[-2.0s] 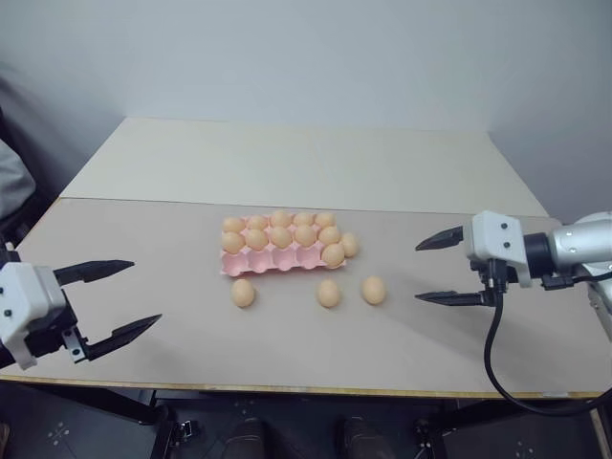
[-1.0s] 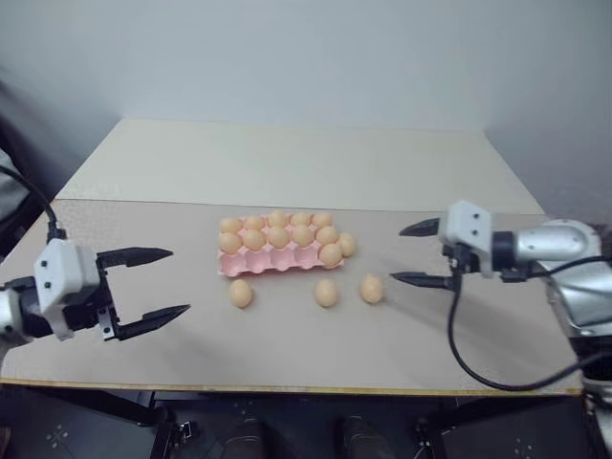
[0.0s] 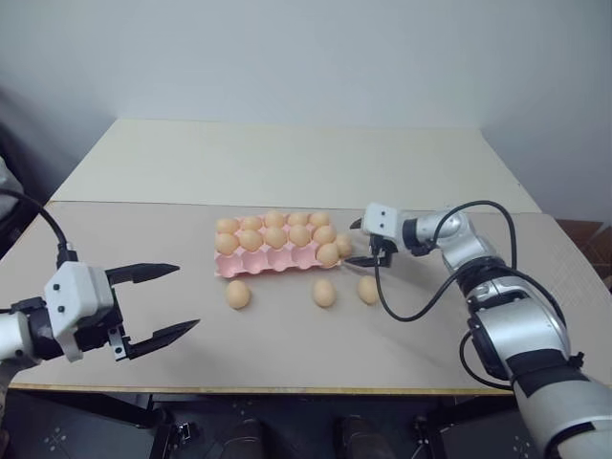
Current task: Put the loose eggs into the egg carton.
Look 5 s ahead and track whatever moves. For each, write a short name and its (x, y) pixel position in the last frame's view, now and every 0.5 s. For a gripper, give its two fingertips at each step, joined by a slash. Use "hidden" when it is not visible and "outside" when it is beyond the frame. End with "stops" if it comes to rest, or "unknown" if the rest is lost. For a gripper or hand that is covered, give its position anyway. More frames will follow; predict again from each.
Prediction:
brown egg: (343, 244) (338, 243) (338, 242) (361, 238) (333, 224) (299, 237) (298, 244) (298, 251) stops
right gripper: (349, 228)/(342, 260) (341, 227)/(336, 259) (339, 229)/(334, 254) (361, 228)/(356, 248) (332, 210)/(326, 236) (316, 227)/(311, 256) (360, 244)/(357, 281) (404, 261)/(403, 305) (399, 265)/(394, 306) (368, 259)/(359, 295) (367, 269)/(356, 298)

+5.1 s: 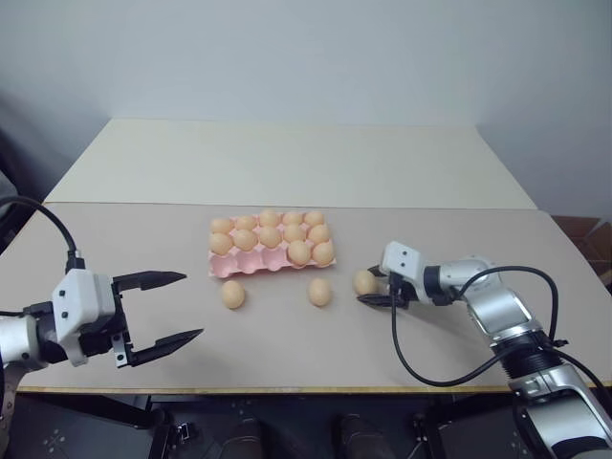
brown egg: (365, 283) (345, 257) (304, 242) (268, 249) (272, 258) stops
brown egg: (319, 292) (318, 292) (317, 292) (317, 292) (318, 292) (318, 292) (318, 292) (320, 292) (320, 292) (319, 292) (309, 274)
left gripper: (187, 275)/(204, 329) (183, 280)/(200, 332) (173, 287)/(191, 337) (161, 291)/(182, 342) (165, 284)/(186, 336) (171, 276)/(191, 329) (176, 274)/(196, 327) (180, 276)/(198, 329) (181, 279)/(199, 332) (181, 283)/(200, 336) (169, 288)/(189, 339)
right gripper: (366, 271)/(356, 298) (345, 244)/(335, 272) (303, 228)/(293, 258) (268, 229)/(258, 261) (321, 237)/(312, 278) (372, 258)/(366, 303) (383, 265)/(378, 310) (350, 263)/(342, 307) (324, 268)/(315, 305) (317, 277)/(307, 306) (308, 259)/(297, 291)

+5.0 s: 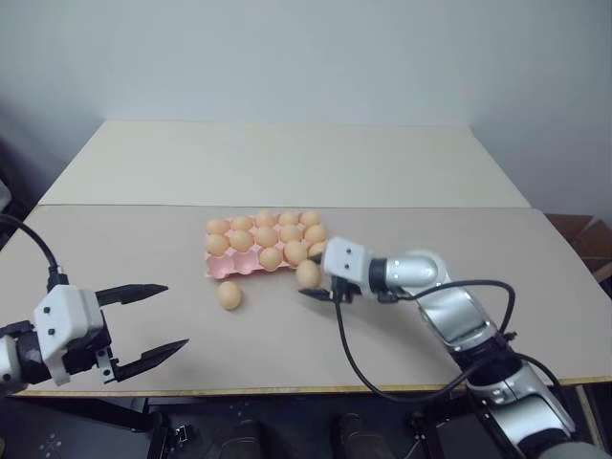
brown egg: (309, 274) (248, 248) (244, 257) (243, 263) (242, 263) (244, 262) (247, 261) (248, 261) (248, 260) (250, 259) (253, 258)
brown egg: (229, 296) (230, 295) (228, 296) (227, 296) (226, 296) (228, 296) (230, 295) (232, 295) (233, 297) (229, 290) (213, 254)
left gripper: (169, 288)/(189, 339) (146, 296)/(171, 345) (149, 294)/(175, 345) (150, 294)/(176, 345) (145, 291)/(172, 341) (156, 285)/(187, 329) (195, 286)/(223, 321) (220, 285)/(244, 313) (234, 284)/(253, 305) (238, 274)/(255, 292) (222, 236)/(241, 254)
right gripper: (308, 259)/(297, 291) (247, 233)/(237, 264) (249, 223)/(240, 261) (290, 230)/(282, 273) (348, 253)/(343, 298) (351, 253)/(345, 297) (350, 250)/(341, 295) (352, 249)/(341, 293) (356, 247)/(343, 291) stops

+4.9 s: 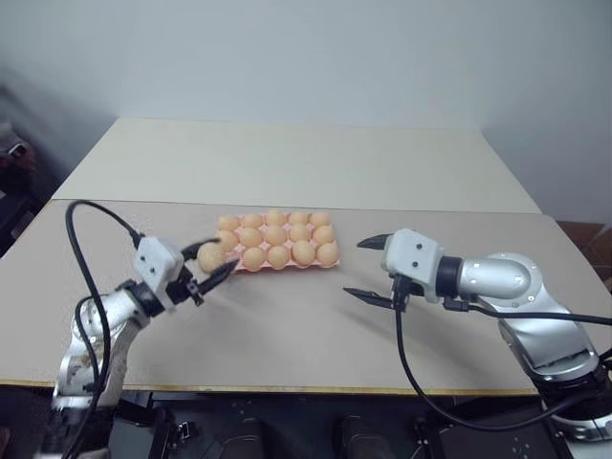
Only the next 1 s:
brown egg: (211, 257) (222, 239) (224, 257)
left gripper: (221, 239)/(240, 258) (226, 222)/(247, 239) (223, 231)/(251, 257)

